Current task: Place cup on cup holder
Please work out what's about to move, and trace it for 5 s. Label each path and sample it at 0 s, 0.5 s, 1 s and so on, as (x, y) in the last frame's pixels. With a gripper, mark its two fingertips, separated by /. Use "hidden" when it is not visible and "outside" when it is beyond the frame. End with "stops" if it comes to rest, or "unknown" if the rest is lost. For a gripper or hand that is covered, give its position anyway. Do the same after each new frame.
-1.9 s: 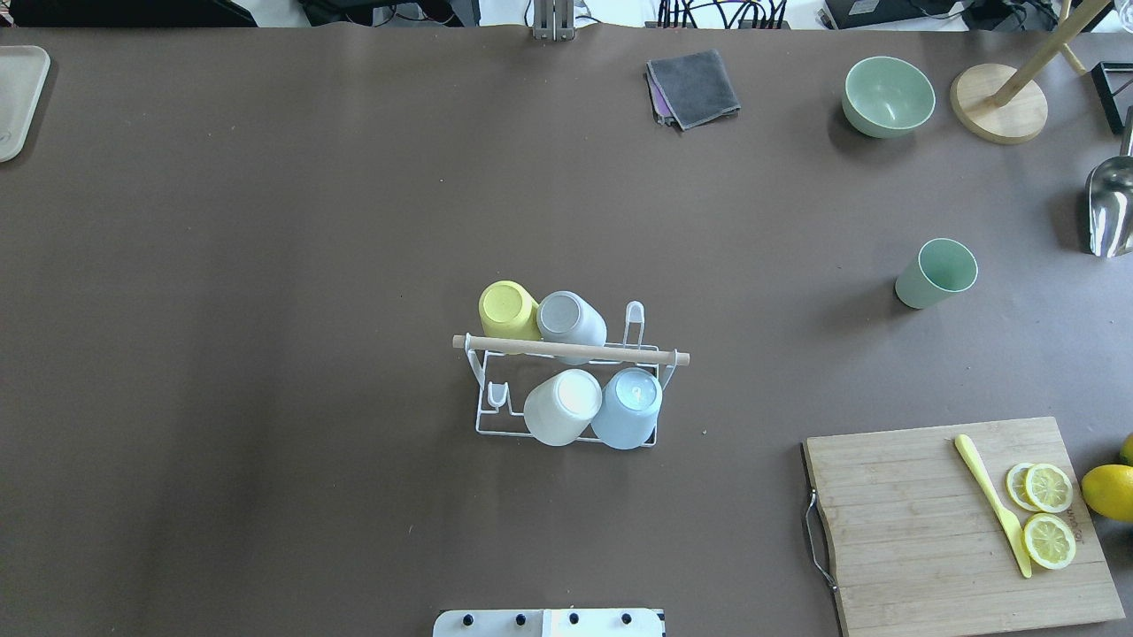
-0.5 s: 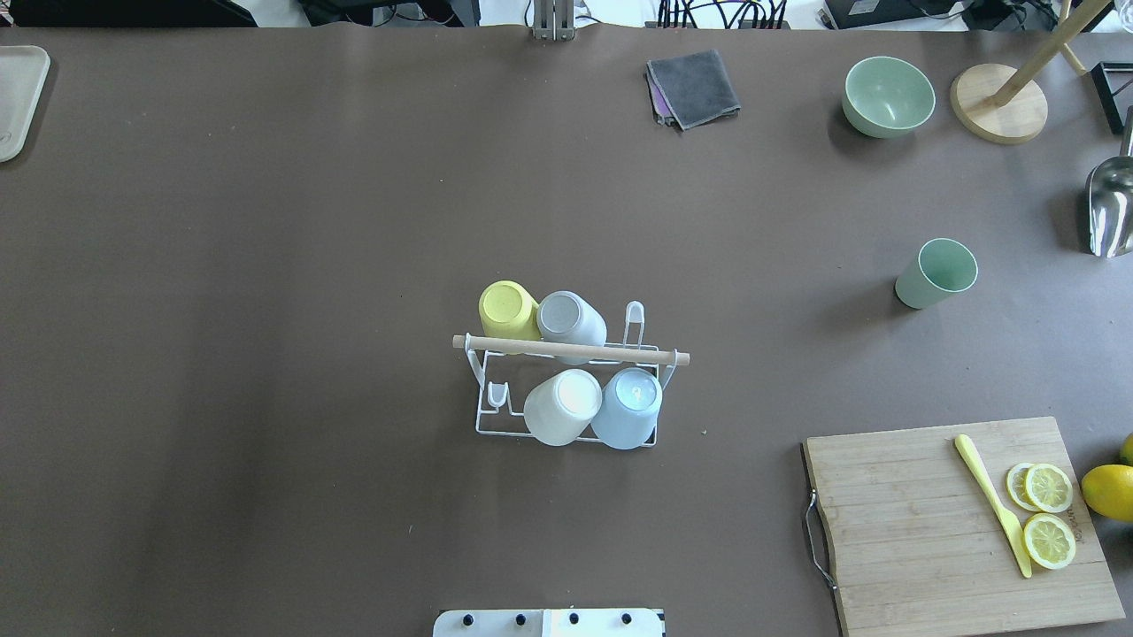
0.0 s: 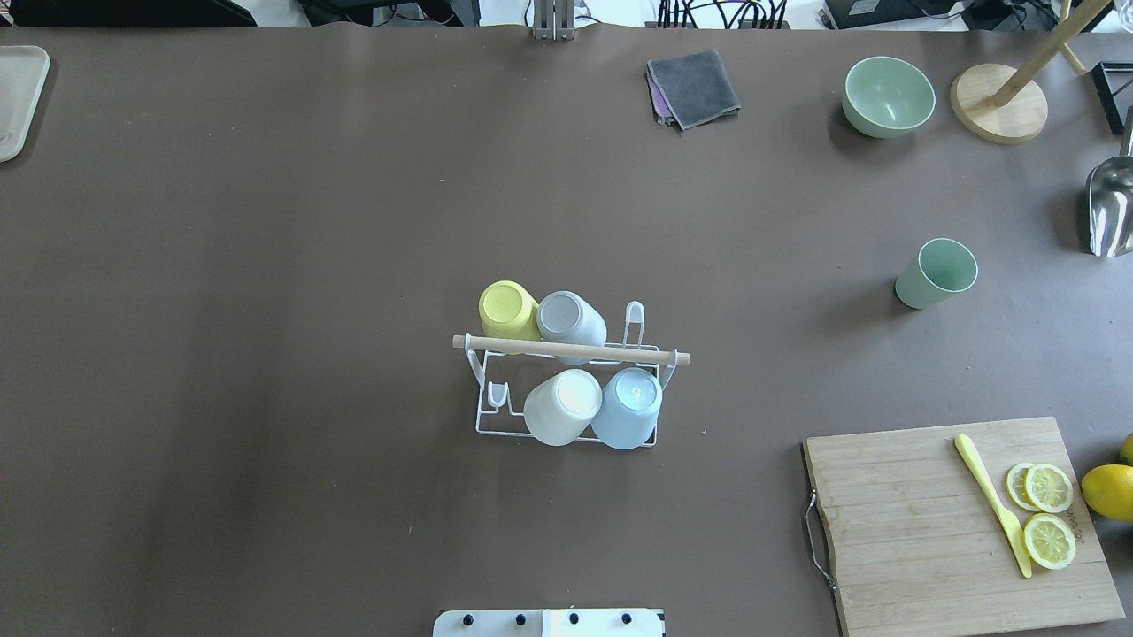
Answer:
robot's right gripper: outside outside outside outside outside outside outside outside outside outside (1125, 216)/outside

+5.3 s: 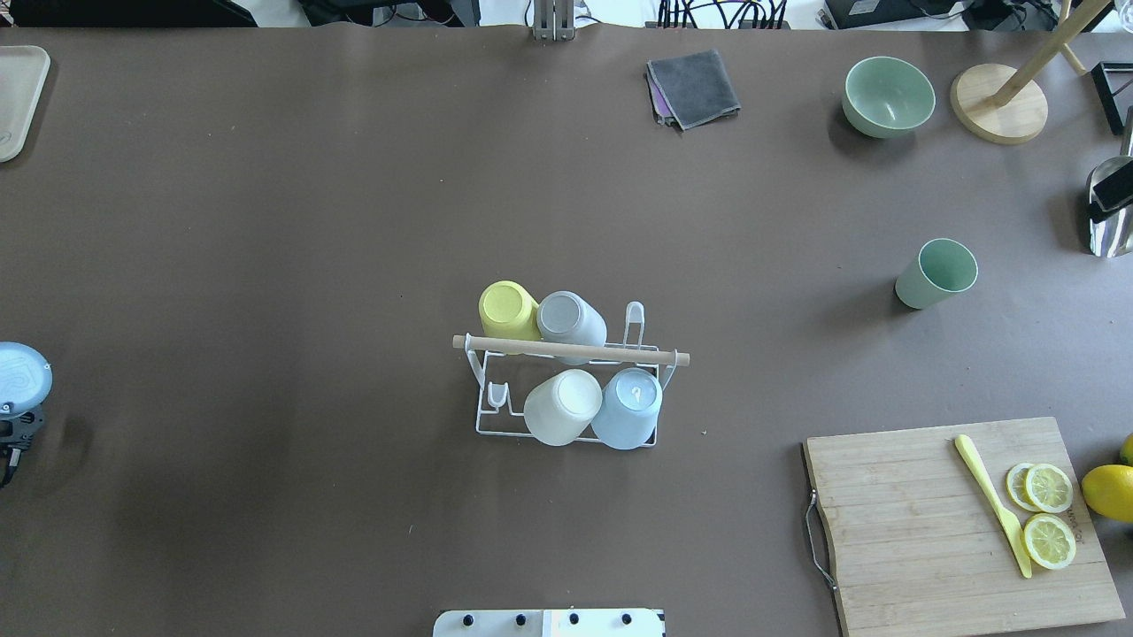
robot's right gripper: (1093, 217)/outside (1048, 244)/(1118, 216) (1037, 263)/(1089, 218) (1003, 262)/(1056, 217) (946, 267)/(999, 219) (902, 270)/(943, 220) (878, 263)/(908, 212) (867, 256)/(885, 203) (874, 271)/(885, 219) (887, 285)/(895, 233) (897, 292)/(902, 241)

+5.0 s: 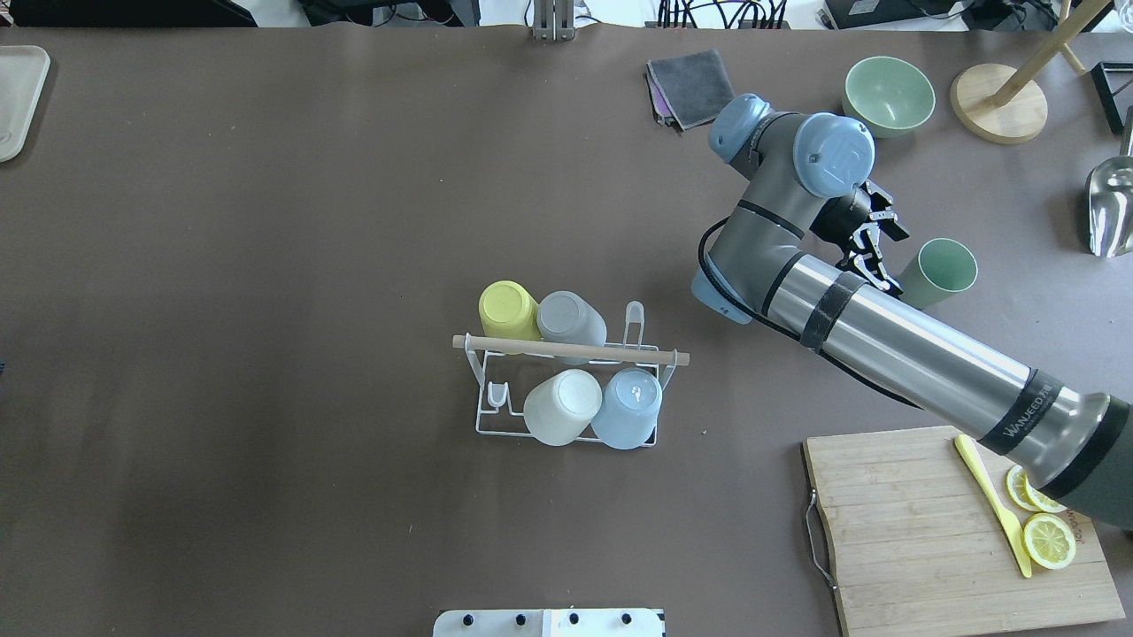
mint green cup: (937, 273) (937, 273) (937, 273) (937, 273) (937, 273) (937, 273) (940, 270) (945, 254) (945, 239) hidden hidden
pale pink cup: hidden hidden hidden hidden hidden hidden (5, 151) (53, 178) (178, 242) (374, 307) (416, 340)
robot's left gripper: outside outside outside outside outside outside/(5, 190) (7, 110)/(45, 166) (65, 130)/(91, 195) (215, 202)/(222, 274) (404, 262)/(410, 333) (510, 292)/(517, 358)
robot's right gripper: (896, 293)/(901, 242) (901, 297)/(906, 247) (912, 300)/(918, 249) (923, 299)/(927, 248) (933, 299)/(936, 247) (936, 301)/(939, 249) (940, 296)/(942, 251) (959, 282)/(957, 241) (931, 249)/(931, 204) (880, 220)/(889, 175) (845, 219)/(866, 177)

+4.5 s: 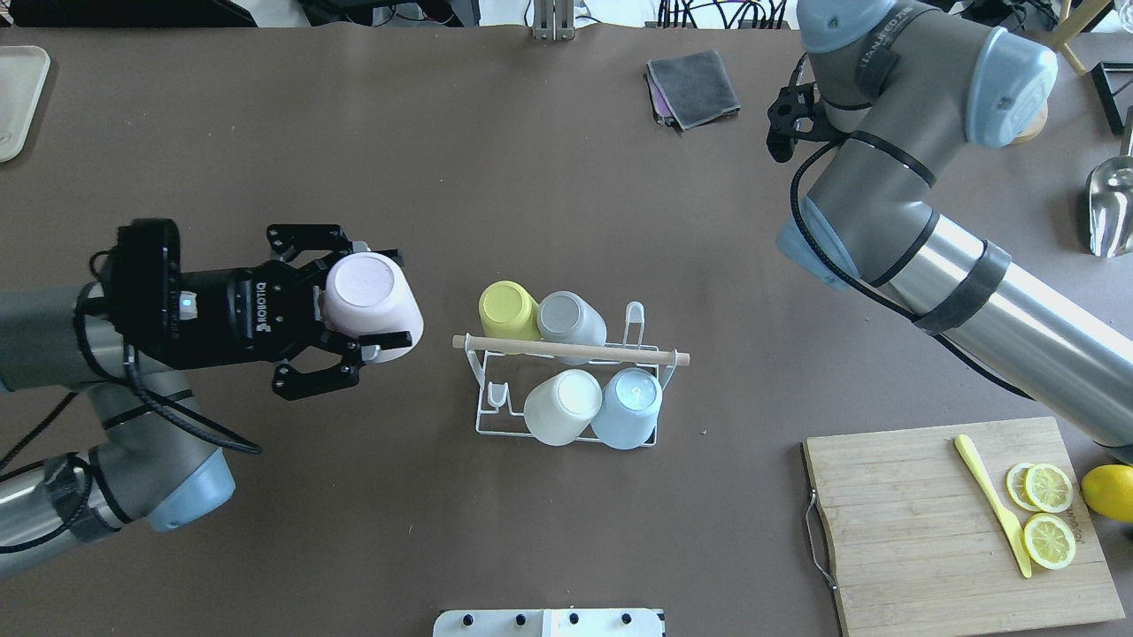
mint green cup: hidden hidden hidden (797, 140) (781, 135) (737, 153) (679, 188) (661, 208) (635, 225) (618, 257) (618, 272)
pale pink cup: (374, 306) (415, 339) (457, 372) (499, 405) (501, 405) (504, 402) (505, 402) (500, 407) stops
robot's left gripper: (402, 262)/(408, 333) (509, 292)/(516, 358) (532, 358)/(534, 424) (533, 375)/(534, 441) (534, 373)/(536, 438) (535, 370)/(537, 434) (536, 368)/(539, 432) (528, 359)/(532, 444) (524, 351)/(529, 436) (478, 273)/(490, 357) (360, 204)/(386, 278)
robot's right gripper: (880, 220)/(889, 175) (845, 220)/(867, 177) (814, 198)/(840, 160) (788, 173)/(815, 135) (774, 167)/(798, 126) (712, 189)/(733, 147) (672, 229)/(687, 182) (659, 241)/(668, 190) (634, 260)/(640, 206) (618, 298)/(622, 243) (617, 307)/(620, 253)

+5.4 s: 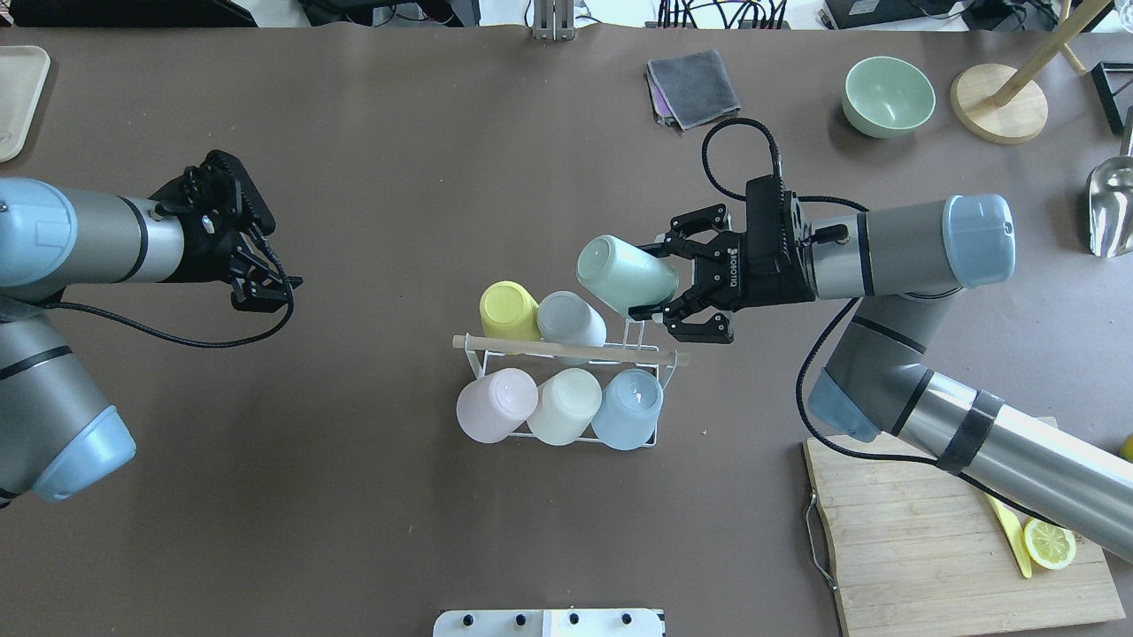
mint green cup: (627, 278) (634, 282) (641, 286) (643, 293) (640, 309) (637, 324) stops
robot's left gripper: (258, 220)/(294, 280) (80, 208)/(137, 255) outside/(27, 251) outside outside outside outside outside outside outside outside
robot's right gripper: (627, 311)/(629, 257) (632, 317)/(633, 263) (641, 320)/(642, 266) (643, 321)/(644, 261) (654, 325)/(655, 251) (703, 316)/(702, 244) (849, 287)/(848, 224) (988, 259)/(1002, 213) (1100, 251)/outside outside outside

